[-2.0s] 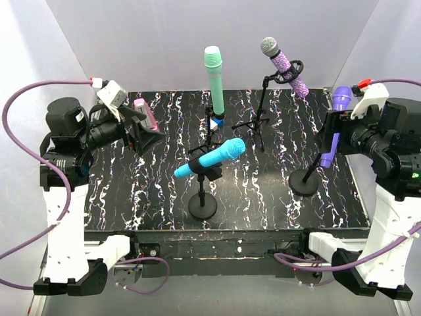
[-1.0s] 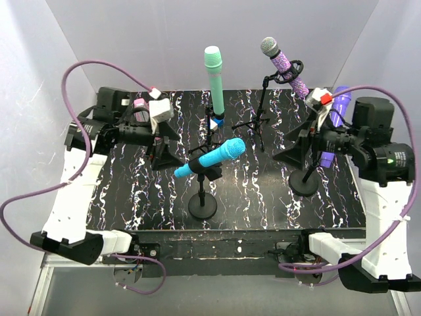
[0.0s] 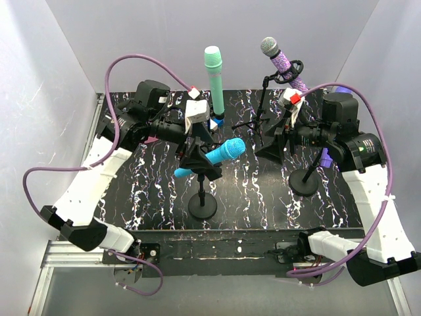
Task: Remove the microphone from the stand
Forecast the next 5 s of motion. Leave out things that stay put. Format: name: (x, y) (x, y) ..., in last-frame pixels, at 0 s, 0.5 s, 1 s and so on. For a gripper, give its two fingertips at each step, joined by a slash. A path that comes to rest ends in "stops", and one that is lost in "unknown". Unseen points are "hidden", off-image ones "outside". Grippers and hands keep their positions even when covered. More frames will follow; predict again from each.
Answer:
blue microphone: (212, 157) (215, 156) (208, 160) (205, 162) (207, 159) (208, 156) (214, 146) (215, 128) (199, 105) (159, 141) (129, 190)
black round-base microphone stand: (203, 189) (204, 189) (202, 190) (201, 191) (202, 190) (201, 188) (204, 185) (207, 181) stops
robot's left gripper: (214, 143)/(214, 166) (235, 147)/(234, 159) (225, 152)/(224, 164) (222, 152)/(220, 166) (224, 149)/(222, 163) (224, 146)/(223, 160) (225, 138)/(225, 152) (235, 112)/(235, 127) (226, 77)/(231, 94) (156, 114)/(165, 126) (128, 173)/(138, 177)
robot's right gripper: (255, 151)/(263, 134) (254, 156)/(261, 138) (240, 180)/(242, 158) (215, 182)/(212, 158) (207, 183)/(206, 160) (207, 172)/(207, 167) (210, 171)/(211, 161) (211, 169)/(213, 156) (212, 175)/(216, 155) (230, 171)/(237, 147) (246, 173)/(256, 147)

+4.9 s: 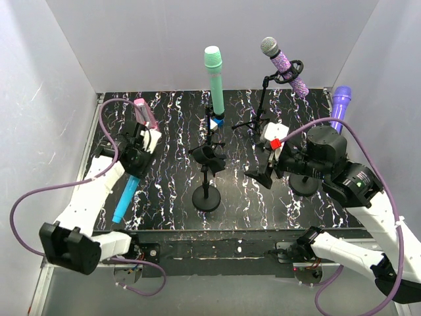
robot's left gripper: (132, 170)/(142, 175) (122, 178)/(132, 179) (117, 182)/(140, 185) (110, 171)/(135, 173) (119, 152)/(143, 158) (155, 149)/(170, 162) (176, 162)/(182, 183) (202, 182)/(203, 193) (215, 187)/(215, 191) (207, 175)/(212, 181) (213, 175)/(214, 181)
robot's right gripper: (244, 171)/(254, 146) (250, 174)/(260, 149) (250, 174)/(260, 148) (250, 174)/(260, 148) (242, 171)/(250, 146) (221, 165)/(222, 141) (207, 166)/(208, 148) (220, 172)/(220, 161) (223, 172)/(223, 161) (224, 156)/(226, 150) (229, 162)/(230, 154)

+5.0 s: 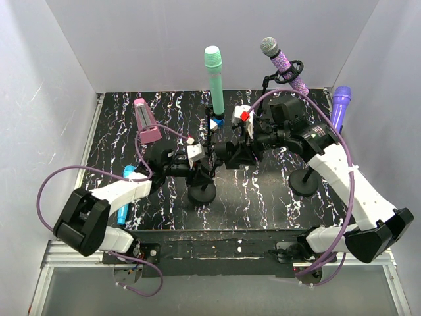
black round-base microphone stand: (213, 174) (210, 167) (213, 176) (212, 171) (214, 175) (214, 173) (218, 178) (221, 180) (220, 173) (223, 170) (229, 175)
robot's left gripper: (213, 175)/(214, 180) (203, 168)/(208, 173) (213, 178)/(214, 185) (210, 171)/(214, 175) (200, 171)/(206, 184) (213, 182)/(214, 186) (209, 168)/(214, 173) (216, 181)/(217, 190) (219, 172)/(222, 176) (197, 154)/(208, 167) (210, 124)/(220, 140)
robot's right gripper: (229, 161)/(230, 154) (223, 151)/(226, 146) (231, 167)/(231, 159) (233, 158)/(237, 153) (236, 166)/(238, 159) (236, 164)/(236, 156) (233, 151)/(237, 147) (241, 173)/(241, 166) (237, 156)/(239, 150) (237, 156)/(240, 150) (233, 157)/(235, 152)

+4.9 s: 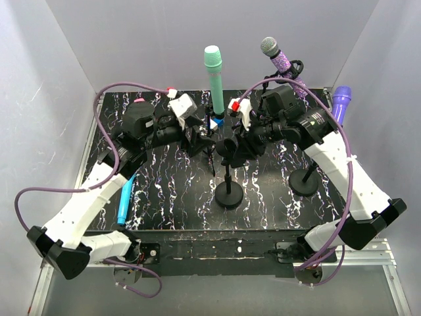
black round-base microphone stand: (229, 175) (229, 177) (229, 180) (229, 182) (229, 184) (230, 184) (215, 179) (186, 163) (157, 145) (153, 139) (151, 138)
robot's left gripper: (204, 123)/(215, 140) (222, 131)/(228, 142) (218, 144)/(224, 153) (216, 147)/(223, 161) (224, 145)/(223, 165) (235, 159)/(231, 176) (225, 158)/(225, 169) (187, 151)/(192, 162) (146, 121)/(157, 125) (137, 113)/(155, 117) (159, 79)/(176, 91)
robot's right gripper: (233, 157)/(236, 151) (237, 160)/(239, 154) (234, 165)/(236, 160) (231, 171)/(235, 164) (230, 178)/(238, 163) (254, 182)/(262, 162) (262, 176)/(273, 158) (259, 171)/(270, 154) (257, 171)/(268, 155) (254, 169)/(265, 152) (241, 147)/(253, 130)

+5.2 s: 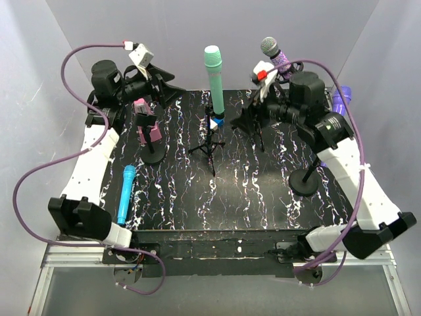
mint green microphone: (215, 79) (215, 79) (215, 79) (215, 79) (211, 80) (219, 30) (234, 65) (233, 63) (230, 63) stops
robot's left gripper: (174, 77)/(186, 90) (188, 87)/(197, 94) (205, 91)/(214, 97) (208, 96)/(215, 101) (208, 95)/(215, 101) (209, 95)/(216, 101) (213, 86)/(218, 98) (224, 83)/(225, 99) (232, 83)/(233, 91) (238, 86)/(239, 92) (238, 90)/(239, 97)
robot's right gripper: (230, 120)/(244, 102) (212, 92)/(225, 77) (210, 92)/(221, 81) (210, 88)/(217, 79) (205, 88)/(210, 81) (210, 41)/(216, 30) (226, 76)/(233, 67) (225, 71)/(231, 64) (221, 69)/(228, 63) (221, 66)/(227, 60) (220, 53)/(227, 47)

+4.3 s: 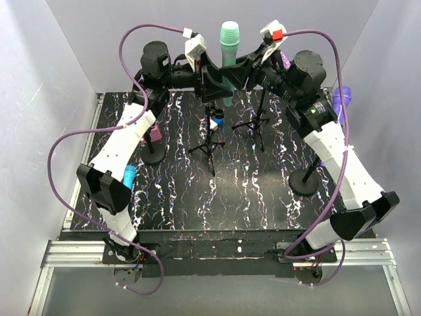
mint green microphone: (229, 62) (229, 63) (229, 64) (230, 65) (171, 39) hidden hidden (105, 182) (106, 185) stops
robot's left gripper: (232, 81)/(234, 93) (237, 87)/(239, 93) (238, 86)/(240, 95) (238, 79)/(240, 85) (185, 50)/(193, 56) (76, 121)/(86, 124) (91, 177)/(100, 178) (99, 193)/(107, 194) (99, 198)/(112, 199) (99, 197)/(115, 198) (85, 156)/(108, 155)
robot's right gripper: (221, 68)/(227, 62) (219, 65)/(228, 57) (220, 52)/(229, 45) (219, 54)/(230, 45) (243, 130)/(256, 110) (246, 162)/(256, 143) (246, 167)/(255, 147) (245, 165)/(253, 146) (244, 164)/(252, 145) (244, 164)/(252, 145) (235, 138)/(247, 120)

